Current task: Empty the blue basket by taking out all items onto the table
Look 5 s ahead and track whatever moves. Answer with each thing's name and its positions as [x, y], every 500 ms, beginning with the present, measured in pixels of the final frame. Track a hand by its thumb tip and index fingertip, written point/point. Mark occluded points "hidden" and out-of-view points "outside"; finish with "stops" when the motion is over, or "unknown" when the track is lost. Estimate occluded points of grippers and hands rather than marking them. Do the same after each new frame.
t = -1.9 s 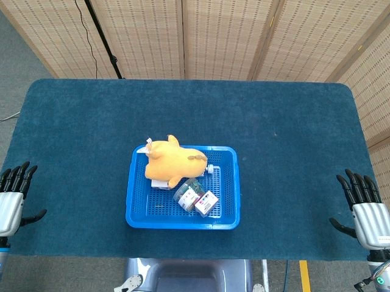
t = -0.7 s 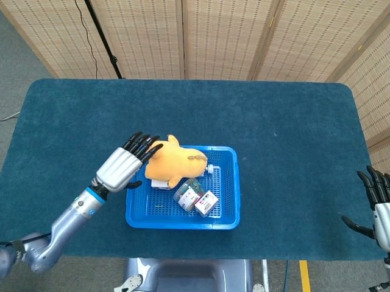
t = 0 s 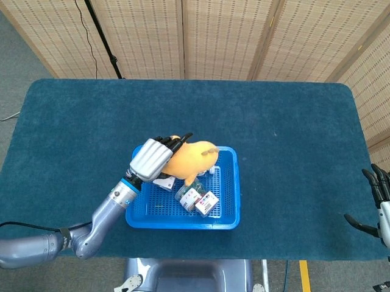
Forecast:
yellow plush toy: [186, 159] [128, 117] [105, 125] [106, 128] stops
small white and purple box: [164, 181] [164, 181] [164, 181] [164, 181] [164, 181] [164, 181] [162, 174] [150, 157] [118, 148] [108, 154] [107, 160]
left robot hand: [170, 176]/[192, 134] [117, 138]/[124, 106] [93, 148]/[94, 105] [127, 181]/[144, 139] [149, 191]/[170, 155] [163, 194]/[182, 167] [162, 182]/[173, 165] [148, 165]/[156, 147] [118, 156]/[123, 138] [103, 163]/[110, 132] [122, 182]/[136, 143]
right robot hand: [344, 215]/[363, 169] [338, 217]/[353, 172] [328, 218]/[338, 173] [330, 219]/[339, 173] [334, 217]/[345, 172] [336, 215]/[349, 171] [336, 215]/[348, 171] [334, 217]/[347, 171] [333, 217]/[345, 172] stops

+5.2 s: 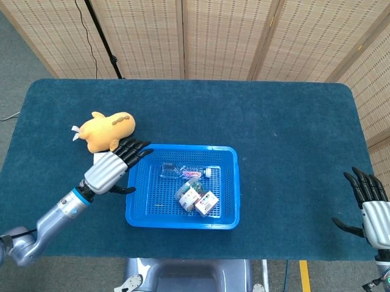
clear plastic bottle: [185, 172] [185, 172] [185, 172] [185, 172] [183, 174] [161, 158] [125, 143] [85, 153] [73, 177] [86, 180] [87, 175]
left robot hand: [135, 189]/[153, 150] [158, 192]/[181, 160] [169, 190]/[192, 162] [177, 189]/[198, 163] [179, 187]/[198, 165] [165, 169]/[177, 148] [134, 152]/[140, 130] [95, 161]/[97, 140] [79, 188]/[84, 163] [79, 196]/[84, 155] [60, 195]/[53, 148]
right robot hand: [332, 218]/[344, 173] [336, 216]/[350, 171] [338, 214]/[353, 169] [339, 214]/[355, 169] [341, 214]/[357, 169] [339, 215]/[356, 170] [338, 216]/[353, 171] [336, 218]/[350, 171] [334, 219]/[347, 174] [325, 221]/[332, 174] [284, 223]/[269, 177]

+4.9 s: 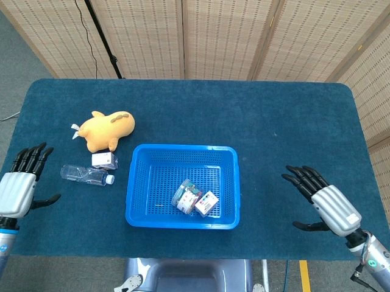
small white barcode box: [207, 204] [207, 204] [207, 204] [207, 204] [208, 206] [208, 206] [210, 192] [260, 159] [298, 159] [294, 171] [296, 173]
clear jar of colored clips: [187, 196] [187, 196] [186, 198] [186, 198] [185, 199] [182, 200] [179, 198] stops
right robot hand: [293, 223]/[282, 175] [246, 223]/[218, 182] [221, 217]/[192, 181] [219, 216]/[191, 183] [217, 216]/[197, 190] [216, 214]/[200, 193] [219, 202]/[204, 178] [266, 171]/[259, 146] [299, 171]/[294, 140] [277, 188]/[266, 145] [236, 200]/[219, 155]

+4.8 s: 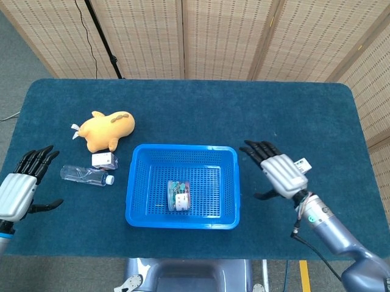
clear jar of colored clips: [179, 196] [179, 197] [179, 197] [179, 196] [177, 193] [189, 174] [232, 146] [265, 145] [263, 150] stops
left robot hand: [63, 200]/[59, 151] [59, 197]/[52, 148] [57, 196]/[49, 147] [55, 195]/[47, 145] [56, 195]/[47, 144] [57, 196]/[49, 145] [60, 198]/[54, 148] [63, 198]/[58, 149] [62, 197]/[57, 148] [62, 198]/[57, 149] [52, 209]/[44, 162]
right robot hand: [254, 195]/[239, 148] [208, 207]/[187, 165] [192, 212]/[175, 171] [185, 216]/[168, 177] [182, 211]/[168, 175] [192, 192]/[181, 155] [232, 166]/[227, 125] [265, 163]/[261, 125] [264, 166]/[258, 133] [268, 167]/[256, 126] [295, 176]/[297, 134]

